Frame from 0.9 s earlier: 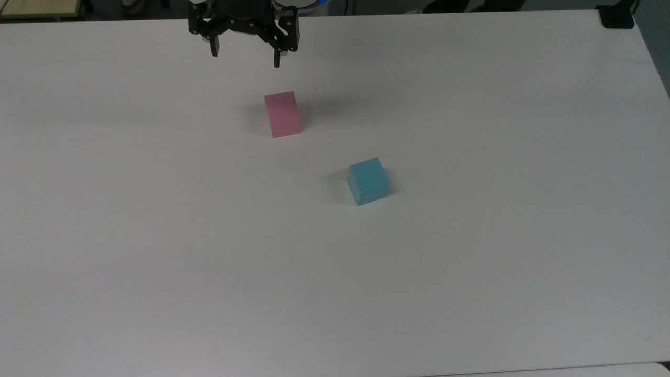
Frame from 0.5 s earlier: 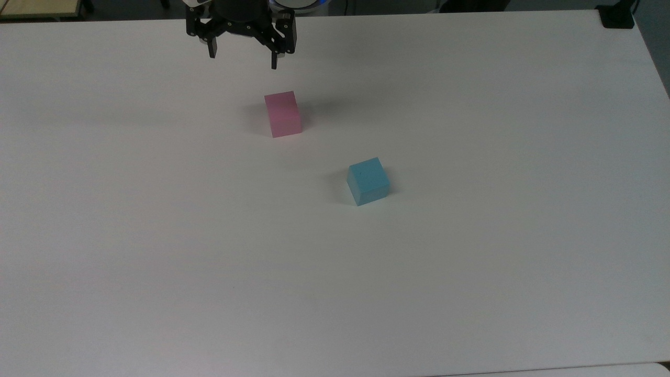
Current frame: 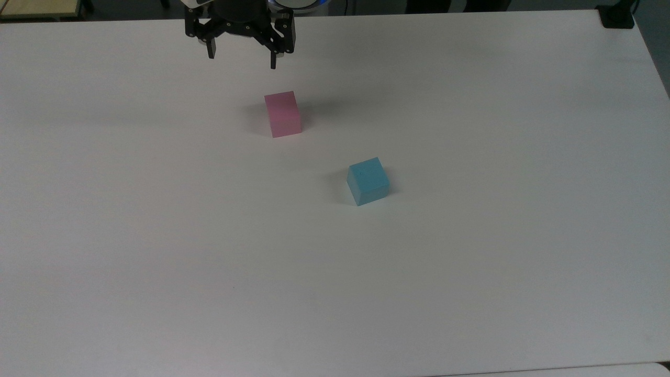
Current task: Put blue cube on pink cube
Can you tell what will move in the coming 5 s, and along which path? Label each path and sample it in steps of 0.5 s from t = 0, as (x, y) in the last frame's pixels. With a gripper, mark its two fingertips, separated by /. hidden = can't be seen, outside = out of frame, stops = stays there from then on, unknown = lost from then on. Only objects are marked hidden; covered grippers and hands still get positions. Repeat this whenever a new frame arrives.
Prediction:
gripper: (214, 58)/(271, 66) (212, 58)/(269, 66) (210, 58)/(267, 66) (208, 57)/(265, 66) (207, 57)/(264, 65) (207, 57)/(264, 65) (228, 90)/(284, 94) (304, 144)/(355, 139) (330, 162)/(377, 153) (353, 178)/(397, 166) (352, 186)/(392, 176)

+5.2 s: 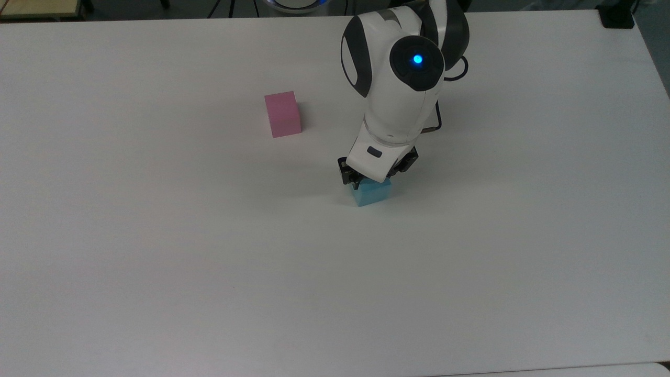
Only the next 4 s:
blue cube: (371, 182) (334, 130) (301, 74) (289, 55) (288, 79) (283, 96) stops
gripper: (359, 186)/(386, 180) (320, 136)/(353, 133) (277, 69)/(312, 66) (270, 52)/(302, 48) (269, 82)/(298, 78) (267, 99)/(295, 95) (251, 97)/(297, 92) (244, 91)/(293, 88) (231, 22)/(290, 22)

